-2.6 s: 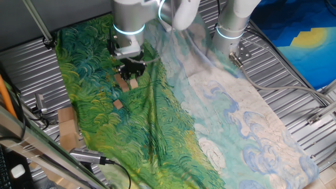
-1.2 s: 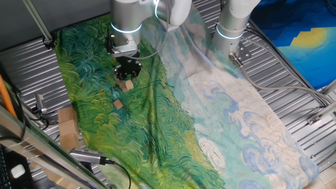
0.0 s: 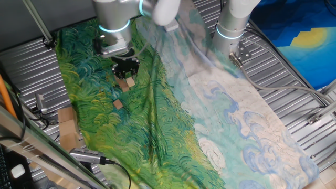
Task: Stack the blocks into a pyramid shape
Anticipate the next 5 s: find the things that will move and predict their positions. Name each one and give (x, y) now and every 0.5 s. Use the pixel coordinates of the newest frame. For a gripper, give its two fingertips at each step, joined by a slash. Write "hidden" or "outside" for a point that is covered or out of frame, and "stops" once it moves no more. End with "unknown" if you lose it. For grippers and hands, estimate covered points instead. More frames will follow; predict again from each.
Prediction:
light wooden block: (130, 82) (130, 82) (126, 81) (122, 81) stops
gripper: (132, 79)/(126, 81) (132, 79)/(127, 80) (126, 77)/(120, 78) (124, 78)/(118, 80) stops

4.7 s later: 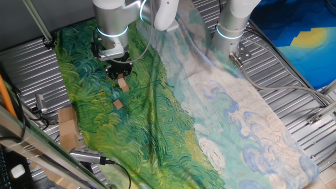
gripper: (124, 80)/(118, 81) (124, 80)/(118, 81) (125, 79)/(117, 81) (125, 77)/(116, 80) (113, 84)/(113, 84) (113, 85)/(113, 85) (113, 85)/(113, 85) (115, 85)/(115, 85) stops

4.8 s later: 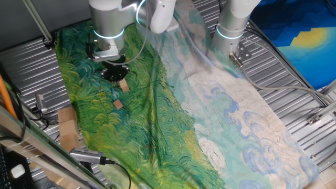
gripper: (117, 84)/(117, 84) (117, 84)/(117, 84) (117, 83)/(117, 83) (122, 86)/(122, 86) stops

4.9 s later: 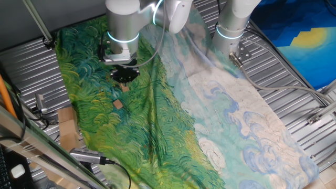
small brown wooden cube: (118, 104) (118, 104) (118, 104) (118, 104) (118, 104) (118, 104) (118, 104) (119, 104) (120, 102) (121, 98) (122, 93)
gripper: (125, 85)/(125, 85) (116, 87)/(116, 87) (109, 96)/(109, 96) (109, 103)/(108, 103) (112, 105)/(108, 107) (122, 103)/(106, 109) (126, 101)/(109, 106) (125, 101)/(112, 106) (122, 103)/(116, 105) (122, 102)/(116, 104) (125, 92)/(119, 93)

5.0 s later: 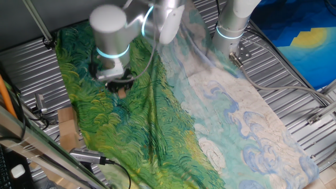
small brown wooden cube: (122, 93) (121, 87) (119, 79) (119, 75) stops
gripper: (125, 88)/(120, 90) (123, 72)/(117, 74) (121, 73)/(116, 75) (121, 74)/(116, 75) (121, 74)/(116, 76) (121, 74)/(116, 76) (122, 75)/(117, 77) (123, 74)/(118, 76) (123, 75)/(118, 76) (124, 75)/(117, 77) (130, 71)/(114, 76)

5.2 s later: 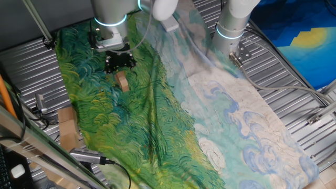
gripper: (132, 72)/(115, 77) (127, 84)/(112, 88) (124, 97)/(120, 98) (131, 107)/(131, 107) (124, 102)/(124, 102) (109, 94)/(109, 94) (104, 85)/(104, 85) (103, 84)/(103, 84) (104, 90)/(104, 90) stops

